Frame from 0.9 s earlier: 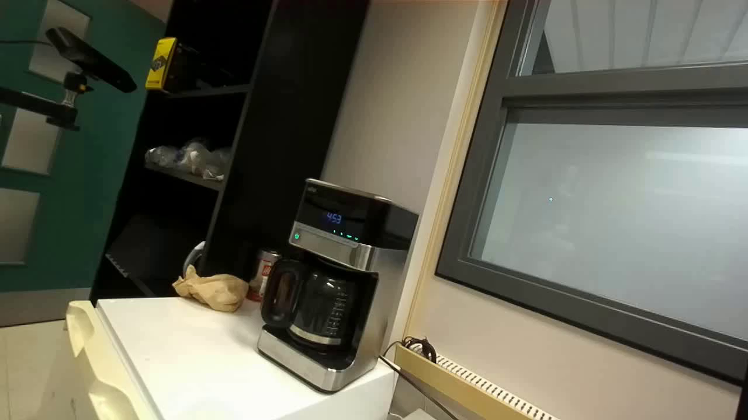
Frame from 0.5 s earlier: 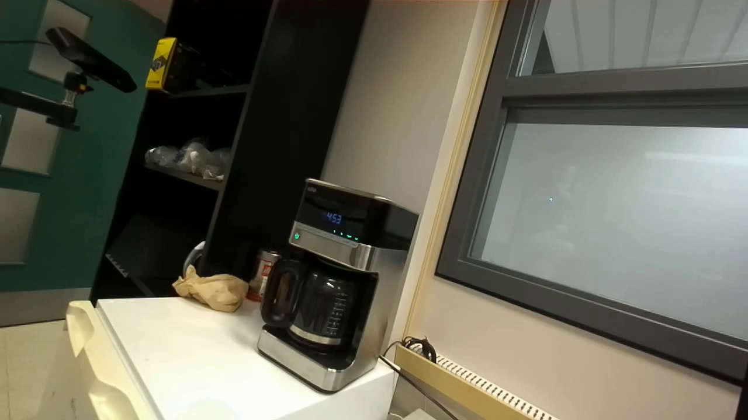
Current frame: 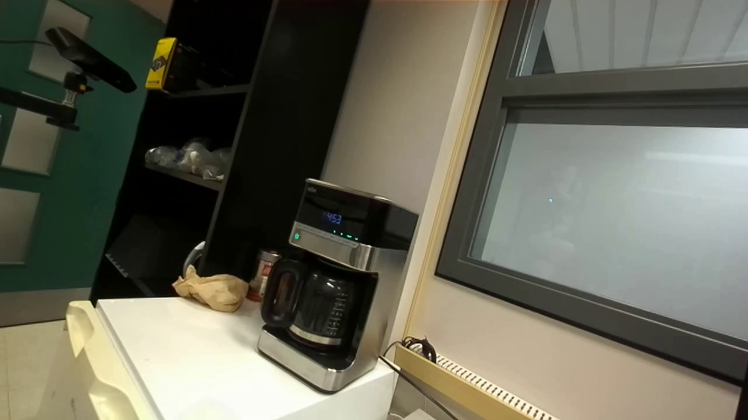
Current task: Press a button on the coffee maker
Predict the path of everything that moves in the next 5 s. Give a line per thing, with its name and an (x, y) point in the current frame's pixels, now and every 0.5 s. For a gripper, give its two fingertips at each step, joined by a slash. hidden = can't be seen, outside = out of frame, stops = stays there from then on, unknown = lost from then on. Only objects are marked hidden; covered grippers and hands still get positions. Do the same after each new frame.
gripper: outside outside (241, 84)/(166, 97) (304, 183)/(270, 187) (318, 220)/(317, 220) (329, 232)/(329, 233) (337, 239)/(337, 239) (344, 242)/(343, 242) (345, 244)/(344, 244) (345, 249)/(344, 249) (339, 249)/(338, 249)

